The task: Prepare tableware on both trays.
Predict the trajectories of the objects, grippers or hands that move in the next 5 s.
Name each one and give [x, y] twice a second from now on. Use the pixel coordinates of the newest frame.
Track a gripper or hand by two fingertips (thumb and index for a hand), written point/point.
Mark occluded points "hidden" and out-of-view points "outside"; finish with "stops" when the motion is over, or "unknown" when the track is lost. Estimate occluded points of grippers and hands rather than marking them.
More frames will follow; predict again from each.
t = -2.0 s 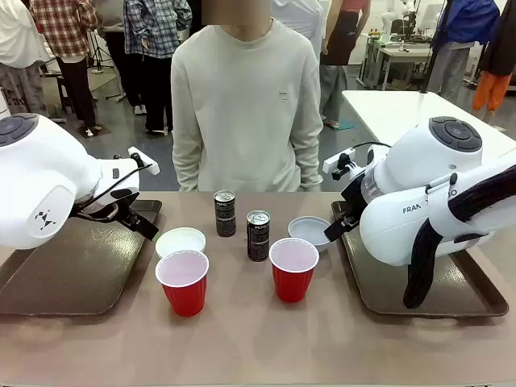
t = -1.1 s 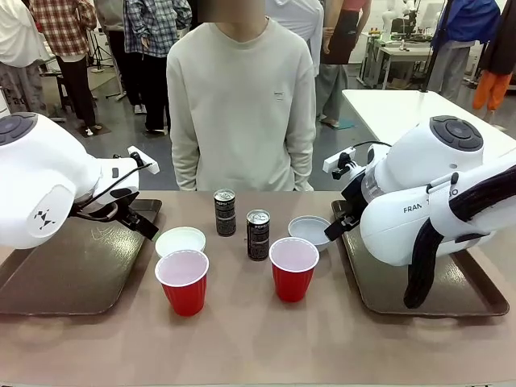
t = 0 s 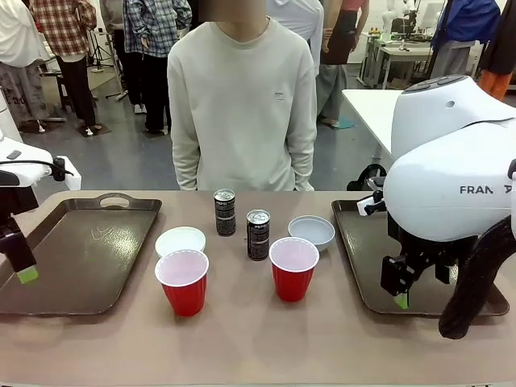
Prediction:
black soda can: [225, 213] [225, 213] [225, 213] [225, 213] [225, 213] [225, 213] [225, 213] [225, 213] [225, 213] [230, 154] [235, 101]
hand on the left: outside outside outside outside outside outside [203, 190]/[198, 199] [215, 181]/[203, 193] [233, 192]/[216, 205] [228, 150]/[240, 157] [221, 97]/[252, 99]
robot's left gripper: [30, 280]/[13, 251] [42, 265]/[24, 243] [22, 210]/[27, 221] outside/[3, 222] outside outside stops
robot's right gripper: [441, 281]/[402, 303] [434, 261]/[395, 276] [491, 242]/[489, 232] outside outside outside outside outside [514, 234]/outside [447, 173]/[425, 149] [360, 199]/[320, 200]

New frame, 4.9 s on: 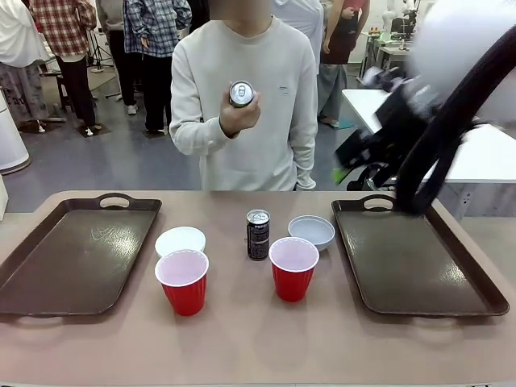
black soda can: [241, 96] [213, 120] [113, 197] [90, 216] stops
blue-gray bowl: [311, 235] [311, 235] [311, 235] [311, 235] [311, 235] [311, 235] [305, 235] [298, 232] [323, 207] [351, 199] [382, 217]
hand on the left: [227, 93]/[258, 94] [198, 114]/[228, 119] [120, 190]/[100, 193] [109, 208]/[79, 200] outside outside outside outside outside outside outside
hand on the right: outside outside outside outside outside outside outside [265, 190]/[278, 198] [250, 207]/[274, 216] [241, 216]/[269, 226] [242, 213]/[260, 225]
robot's right gripper: [371, 187]/[332, 184] [366, 217]/[325, 223] [360, 212]/[319, 216] [341, 216]/[303, 219] [334, 221]/[299, 221] [320, 229]/[313, 229] [319, 231]/[317, 231] [318, 230]/[316, 230] [335, 209]/[334, 209] [371, 188]/[370, 188] [407, 217]/[405, 217]

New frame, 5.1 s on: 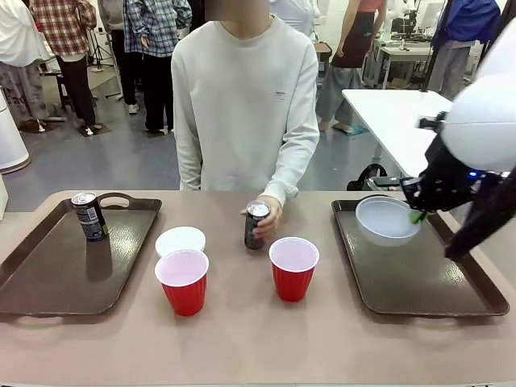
black soda can: [256, 226] [329, 190] [380, 210] [400, 218] stops
blue-gray bowl: [389, 221] [397, 219] [404, 225] [409, 238] [406, 271] [405, 278] stops
hand on the right: [242, 212]/[259, 225] [312, 177]/[332, 183] [360, 198]/[386, 197] [379, 206]/[409, 202] outside outside outside outside outside outside outside
robot's right gripper: [416, 219]/[415, 219] [424, 220]/[422, 220] [425, 228]/[423, 228] [440, 226]/[438, 226] [433, 266]/[431, 267] [430, 273]/[429, 273] [430, 277]/[428, 277] [435, 274]/[419, 275] [441, 266]/[402, 267] [450, 252]/[409, 252] [485, 240]/[436, 240]

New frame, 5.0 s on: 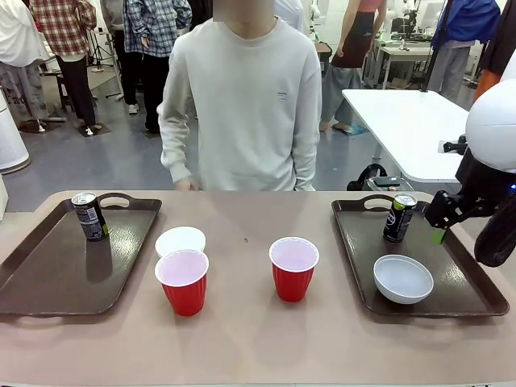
red plastic cup: [183, 281] [183, 281] [183, 281] [185, 281] [187, 273] [212, 167] [237, 60] [235, 62] [231, 109] [92, 194] [39, 225]
hand on the left: [198, 190]/[190, 198] [189, 183]/[173, 192] [213, 251]/[144, 266] [210, 259]/[154, 276] [207, 248]/[156, 266] [210, 155]/[209, 167] [214, 61]/[261, 69] [212, 63]/[260, 72] [206, 103]/[239, 119] [113, 167]/[57, 178] [59, 204]/[10, 196]
robot's left gripper: outside outside outside outside outside [41, 188]/[28, 200] [108, 214]/[83, 204] [128, 245]/[99, 230] [125, 237]/[96, 223] [64, 226]/[41, 202] [24, 220]/[1, 195]
robot's right gripper: [485, 240]/[436, 240] [468, 231]/[432, 218] [498, 183]/[492, 132] [502, 160]/outside stops

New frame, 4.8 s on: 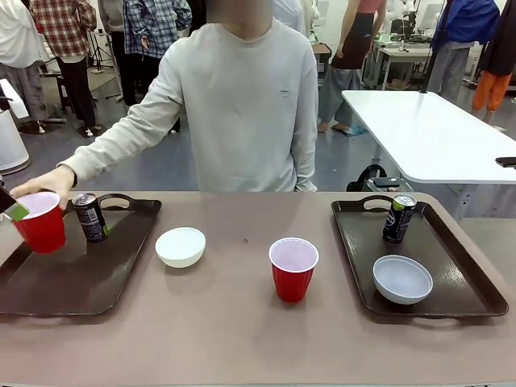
red plastic cup: [39, 222] [39, 231] stops
red plastic cup: [293, 268] [293, 268] [293, 268] [293, 268] [293, 268] [293, 268] [293, 268] [293, 268] [293, 268] [295, 270] [321, 253]
hand on the left: [62, 207]/[10, 196] [53, 198]/[11, 196] outside outside outside outside outside outside outside outside outside
hand on the right: outside outside outside outside outside outside outside outside [283, 227]/[314, 240] [277, 252]/[318, 266] [300, 241]/[341, 251]
robot's left gripper: [22, 215]/[0, 189] [28, 221]/[4, 197] [27, 220]/[4, 196] [74, 232]/[40, 211] [161, 229]/[123, 216] [180, 213]/[143, 205] [178, 226]/[144, 221] [183, 246]/[151, 240] [186, 256]/[154, 250] [174, 258]/[168, 257] [171, 257]/[170, 257]

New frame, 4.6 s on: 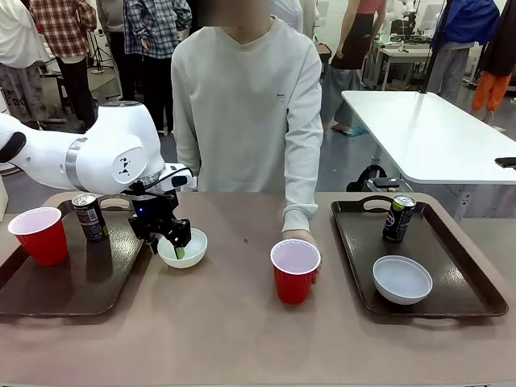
red plastic cup: [295, 270] [327, 248] [359, 226] [372, 222] [373, 229] stops
white bowl: [182, 248] [171, 249] [160, 250] [135, 243] [101, 231] [73, 226] [81, 260] [84, 264] [87, 267] stops
hand on the right: [276, 256]/[318, 271] [306, 238]/[347, 246] [336, 219]/[376, 220] [348, 200]/[376, 198] [347, 181]/[357, 177] outside outside outside outside outside outside
robot's left gripper: [172, 257]/[170, 257] [172, 258]/[169, 257] [159, 258]/[158, 258] [82, 234]/[80, 234] [74, 231]/[72, 231] [52, 230]/[50, 230] [58, 262]/[56, 262] [59, 263]/[57, 263] [79, 267]/[51, 267] [74, 260]/[53, 260] [60, 247]/[22, 241]

